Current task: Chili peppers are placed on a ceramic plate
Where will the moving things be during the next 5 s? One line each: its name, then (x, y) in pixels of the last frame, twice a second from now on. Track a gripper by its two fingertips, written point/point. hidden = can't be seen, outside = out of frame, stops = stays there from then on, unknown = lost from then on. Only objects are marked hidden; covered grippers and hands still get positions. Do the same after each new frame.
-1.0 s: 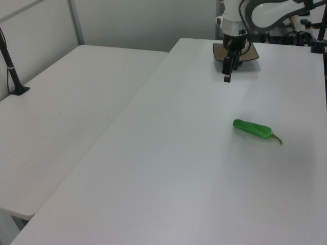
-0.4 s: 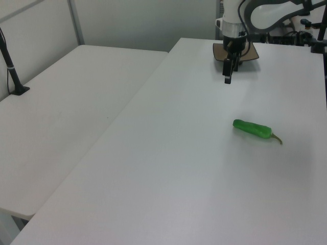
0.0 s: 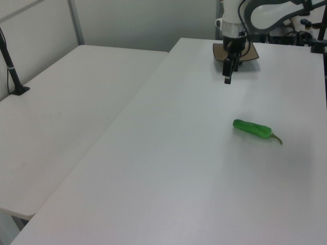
green chili pepper: (254, 129) (254, 129) (254, 129) (254, 129) (254, 129) (252, 124) (247, 97) (240, 67) (232, 52) (232, 46) (231, 55)
gripper: (235, 72)/(228, 84) (234, 78)/(228, 90) (247, 95)/(243, 107) (258, 113)/(254, 126) (256, 127)/(253, 136) (254, 129)/(253, 134) (248, 98)/(247, 102) (239, 71)/(237, 74) (233, 54)/(229, 56) (232, 44)/(228, 44) (240, 41)/(227, 41)

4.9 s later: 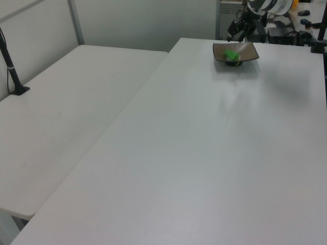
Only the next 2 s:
gripper: (238, 41)/(229, 41) (239, 44)/(227, 44) (251, 44)/(241, 49) (246, 38)/(238, 46) (239, 54)/(233, 64)

